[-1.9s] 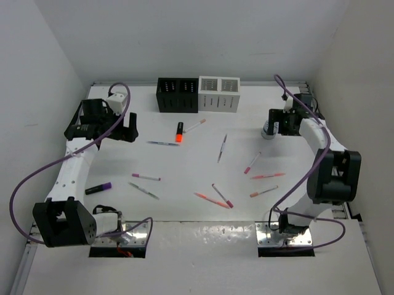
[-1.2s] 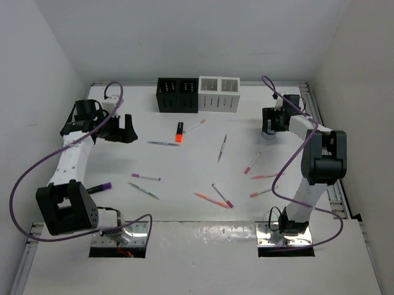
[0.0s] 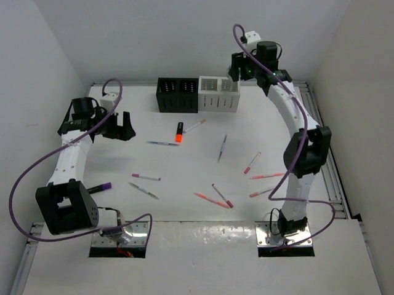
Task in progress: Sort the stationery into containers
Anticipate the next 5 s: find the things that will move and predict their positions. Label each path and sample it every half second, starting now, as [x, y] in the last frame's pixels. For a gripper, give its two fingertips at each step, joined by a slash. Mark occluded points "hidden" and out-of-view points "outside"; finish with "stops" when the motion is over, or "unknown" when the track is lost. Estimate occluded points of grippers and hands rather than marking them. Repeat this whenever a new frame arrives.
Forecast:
round blue-and-white tub: [233, 73] [232, 82] [230, 86] [228, 90] [228, 90] [228, 90] [228, 90] [228, 90] [228, 90] [228, 90] hidden
black highlighter with purple cap: [98, 189] [98, 189] [98, 189] [98, 189] [98, 189] [98, 189] hidden hidden [110, 150] [135, 101] [158, 95]
robot's left gripper: [117, 129]/[135, 133] [117, 131]/[135, 134] [117, 132]/[135, 135] [115, 134]/[132, 140] [104, 146]/[119, 160] [99, 176]/[110, 192] [93, 180]/[103, 194] [95, 188]/[98, 193] [102, 154]/[105, 158] [134, 100]/[138, 105] [156, 98]/[161, 102]
robot's right gripper: [232, 72]/[245, 68] [228, 80]/[240, 76] [227, 81]/[239, 77] [223, 80]/[238, 75] [227, 84]/[243, 79] [236, 116]/[250, 111] [237, 119]/[251, 114] [238, 120]/[250, 115] [227, 109]/[239, 104] [179, 83]/[190, 78] [156, 87]/[167, 84]

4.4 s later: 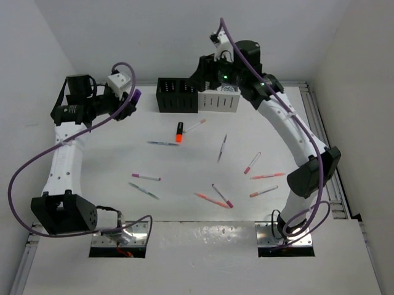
black highlighter with purple cap: [131, 101] [155, 96] [166, 92] [195, 76] [213, 74] [210, 89] hidden hidden hidden hidden hidden
robot's left gripper: [131, 103]/[135, 108] [155, 98]/[159, 102] [158, 97]/[163, 101] [140, 91]/[160, 103] [143, 100]/[162, 111] [158, 121]/[175, 128] [165, 133]/[178, 136] [171, 128]/[183, 132] [182, 120]/[187, 134] [180, 124]/[179, 137] [181, 124]/[180, 137]
robot's right gripper: [187, 82]/[198, 77] [157, 88]/[168, 85] [162, 83]/[163, 82] [204, 54]/[206, 53] [212, 69]/[214, 69] [206, 79]/[218, 76] [235, 82]/[247, 81] [238, 99]/[249, 98] [240, 103]/[251, 102] [241, 105]/[252, 104] [243, 109]/[254, 108]

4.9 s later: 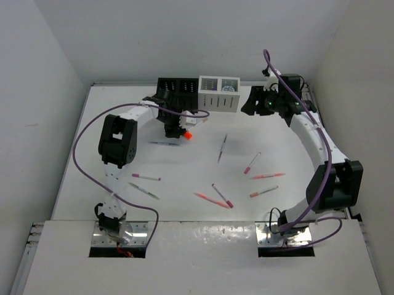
black highlighter with orange cap: [182, 132] [182, 132] [184, 137] [185, 139] [193, 128] [203, 121] [207, 121] [205, 117] [208, 92] [213, 75] hidden
blue gel pen: [164, 143] [164, 143] [164, 143] [164, 143] [162, 149] [158, 158] [154, 168] [152, 174] stops
robot's left gripper: [180, 124]/[179, 137] [181, 126]/[179, 139] [182, 135]/[180, 144] [182, 138]/[182, 143] [187, 133]/[189, 138] [201, 125]/[203, 130] [201, 123]/[204, 128] [200, 123]/[204, 129] [161, 101]/[177, 112] [144, 102]/[160, 112] [139, 136]/[149, 152]
robot's right gripper: [243, 109]/[254, 108] [243, 111]/[254, 110] [243, 111]/[253, 110] [242, 115]/[252, 114] [235, 111]/[245, 115] [210, 116]/[220, 119] [207, 113]/[212, 115] [208, 115]/[209, 115] [217, 74]/[219, 75] [216, 69]/[218, 69] [210, 78]/[218, 77]

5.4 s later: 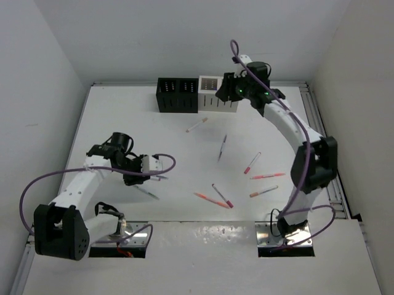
green gel pen: [144, 191] [144, 191] hidden hidden [148, 192] hidden [165, 77] [167, 82] hidden hidden hidden
robot's left gripper: [143, 174]/[143, 183] [152, 185]/[149, 194] [158, 191]/[154, 200] [157, 196]/[155, 200] [179, 184]/[178, 185] [178, 70]/[179, 71] [166, 60]/[167, 61] [158, 67]/[173, 72] [130, 69]/[148, 75] [112, 93]/[132, 98] [109, 96]/[130, 101]
robot's right gripper: [218, 94]/[226, 92] [243, 120]/[250, 120] [257, 120]/[264, 121] [258, 123]/[265, 124] [255, 125]/[262, 125] [251, 126]/[258, 127] [252, 128]/[259, 128] [234, 131]/[240, 131] [228, 136]/[234, 137] [226, 136]/[229, 137] [228, 139]/[229, 139]

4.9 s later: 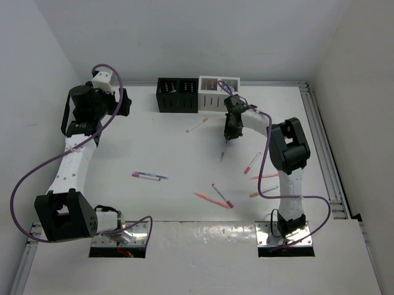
blue gel pen: [151, 175] [151, 175] [151, 175] [151, 175] [151, 175] [151, 175] [151, 175] [151, 174] [155, 167] [162, 157] hidden
dark blue gel pen: [225, 148] [214, 133] [185, 94] [167, 73] hidden [174, 89] stops
robot's left gripper: [110, 96]/[130, 100] [106, 96]/[127, 100] [107, 101]/[127, 102] [105, 108]/[124, 108] [112, 118]/[130, 125] [162, 153]/[164, 164] [169, 166]/[170, 178] [165, 170]/[165, 179] [165, 169]/[165, 170] [184, 135]/[184, 137] [157, 46]/[159, 47]
robot's right gripper: [227, 138]/[229, 138] [217, 139]/[218, 139] [184, 60]/[185, 60] [169, 61]/[170, 61] [170, 77]/[179, 74] [194, 80]/[201, 77] [255, 116]/[259, 116] [260, 123]/[263, 124] [262, 125]/[264, 126] [259, 126]/[262, 126] [246, 140]/[249, 139]

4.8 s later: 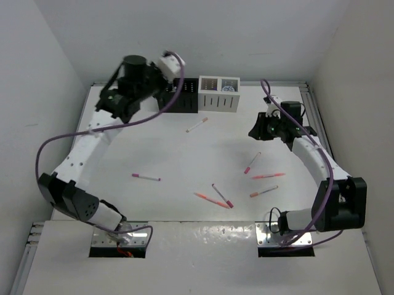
blue gel pen: hidden [161, 73] [166, 81] [172, 89] [172, 90] [172, 90] [172, 90] [172, 90] [172, 90] [172, 90] hidden
neon orange pen: [212, 200] [212, 200] [212, 200] [212, 200] [212, 200] [212, 200] [213, 199] [193, 150] [182, 72] [168, 74] [171, 85]
robot's left gripper: [170, 80]/[171, 82] [159, 57]/[160, 58] [159, 61]/[173, 65] [116, 47]/[139, 53] [87, 95]/[113, 99] [89, 102]/[114, 106] [91, 102]/[115, 105] [89, 99]/[110, 100] [90, 94]/[109, 95] [89, 96]/[107, 97] [93, 102]/[111, 103]
robot's right gripper: [250, 133]/[253, 133] [245, 145]/[249, 144] [235, 146]/[239, 144] [206, 177]/[208, 173] [194, 198]/[196, 192] [196, 195]/[199, 189] [199, 193]/[199, 191] [181, 161]/[181, 160] [184, 55]/[185, 54] [169, 58]/[170, 57] [164, 67]/[181, 63]

